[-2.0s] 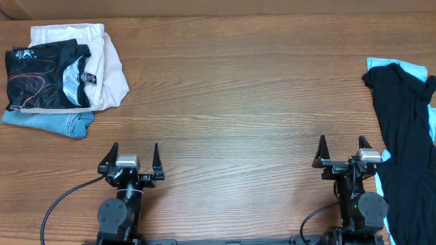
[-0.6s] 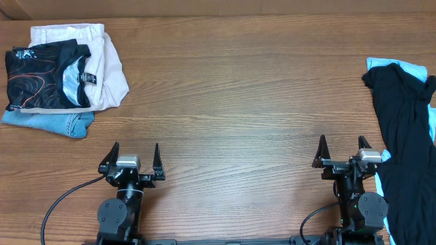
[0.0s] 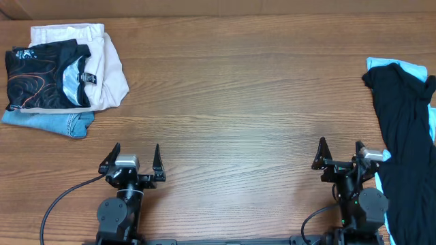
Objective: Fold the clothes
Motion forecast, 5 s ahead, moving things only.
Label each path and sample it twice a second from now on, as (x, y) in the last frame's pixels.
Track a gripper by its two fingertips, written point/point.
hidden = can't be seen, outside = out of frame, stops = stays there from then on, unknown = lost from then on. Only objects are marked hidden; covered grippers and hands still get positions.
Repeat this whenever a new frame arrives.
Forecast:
black t-shirt: (407, 144) (407, 144) (407, 144) (407, 144) (407, 144) (407, 144) (407, 144) (407, 144) (407, 144) (406, 142) (390, 127)
robot's left gripper: (120, 145)/(157, 146) (111, 137)/(150, 136) (118, 128)/(157, 127) stops
robot's right gripper: (322, 140)/(356, 143) (338, 129)/(375, 139) (348, 129)/(378, 151) (386, 164)/(401, 192) (400, 168)/(409, 193) (405, 177)/(406, 179) (402, 162)/(402, 163) (396, 161)/(406, 179) (401, 171)/(403, 174) (393, 160)/(393, 161) (297, 97)/(297, 97)

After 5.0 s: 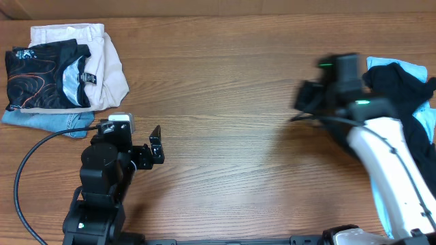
black t-shirt: (389, 126) (342, 130) (339, 136) (341, 136) (342, 136) (342, 132) (264, 108) (242, 103) (240, 103) (236, 105) (225, 109)
light blue shirt: (401, 142) (386, 141) (384, 143) (384, 143) (384, 143) (380, 143) (376, 143) (375, 143) (375, 143) (384, 143) (404, 143)
robot's left gripper: (120, 128)/(158, 127) (120, 128)/(158, 127) (159, 122)/(192, 123) (234, 119)/(262, 120) (267, 132)/(287, 131) (268, 122)/(268, 122) (159, 77)/(185, 69) (194, 114)/(224, 109) (244, 140)/(272, 140) (236, 156)/(261, 150) (191, 144)/(211, 132)
robot's right gripper: (287, 96)/(287, 96) (243, 95)/(270, 96) (343, 103)/(379, 121) (373, 115)/(405, 142) (371, 115)/(402, 141) (371, 115)/(402, 141) (371, 114)/(403, 140) (359, 120)/(390, 144) (337, 140)/(352, 151) (357, 143)/(370, 155) (405, 159)/(418, 180)

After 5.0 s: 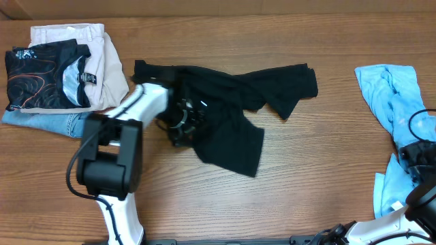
black t-shirt: (225, 109) (215, 108) (207, 107) (207, 107) (205, 107) (196, 109) (186, 110) (185, 110) (187, 109) (204, 97) (204, 97)
robot's left gripper: (191, 144)/(211, 132) (142, 133)/(162, 116) (150, 164)/(175, 151) (153, 163)/(169, 153) (166, 152)/(166, 151) (130, 137)/(131, 137) (114, 133)/(115, 133) stops
robot's right gripper: (405, 159)/(418, 180) (395, 111)/(411, 134) (361, 103)/(382, 122) (361, 103)/(382, 121) (361, 103)/(382, 121) (338, 107)/(360, 120) (266, 128)/(289, 127) (235, 149)/(254, 139) (260, 140)/(260, 140) (309, 49)/(336, 51) (285, 102)/(306, 103)

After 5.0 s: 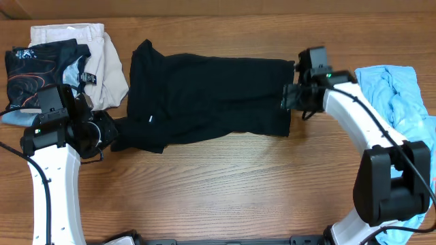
black t-shirt: (204, 97) (204, 97) (207, 99) (210, 103) (214, 106) (215, 106) (213, 105) (211, 97) (214, 95) (229, 123) (220, 118)
robot's left gripper: (115, 133)/(115, 133) (115, 133)/(115, 133) (115, 133)/(115, 133) (115, 133)/(115, 133) (115, 133)/(115, 133) (114, 132)/(115, 132) (115, 134)/(115, 134) (102, 111)/(102, 111) (62, 79)/(62, 79) (43, 82)/(44, 82) (31, 83)/(31, 83)
robot's right gripper: (284, 103)/(304, 104) (282, 114)/(282, 114) (300, 81)/(300, 81) (311, 141)/(322, 142) (296, 159)/(306, 161) (285, 182)/(294, 185) (283, 178)/(283, 179) (327, 99)/(327, 99) (393, 79)/(393, 79) (416, 84)/(416, 84) (428, 95)/(429, 95)

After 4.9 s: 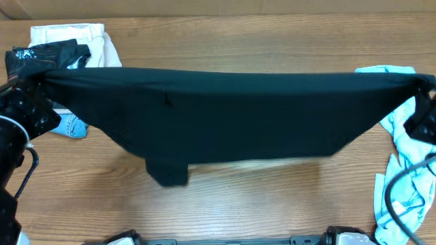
black t-shirt: (222, 116) (215, 125) (215, 140) (224, 59) (230, 48) (243, 83) (251, 98) (251, 100) (252, 104) stops
robot's left gripper: (36, 81)/(36, 81) outside (12, 80)/(12, 79) outside (101, 38)/(102, 37) (150, 133)/(150, 133) (152, 167)/(152, 167) (149, 168)/(149, 168) (132, 171)/(140, 168) (155, 113)/(165, 111) (182, 109)/(193, 109)
robot's right gripper: (420, 88)/(420, 88) outside (434, 87)/(435, 87) (359, 32)/(359, 32) (399, 45)/(399, 45) (364, 137)/(364, 137) (361, 157)/(361, 157) (361, 156)/(361, 156) (359, 155)/(362, 157) (353, 151)/(366, 158) (353, 150)/(365, 158)

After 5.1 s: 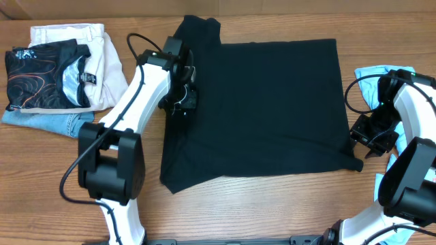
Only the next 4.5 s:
robot's left gripper: (183, 110)/(194, 110) (177, 115)/(187, 116) (166, 123)/(166, 123) (143, 122)/(144, 122) (127, 111)/(135, 110) (142, 138)/(152, 136) (158, 173)/(167, 170) (163, 189)/(172, 185) (155, 187)/(167, 182) (166, 182)/(167, 181)

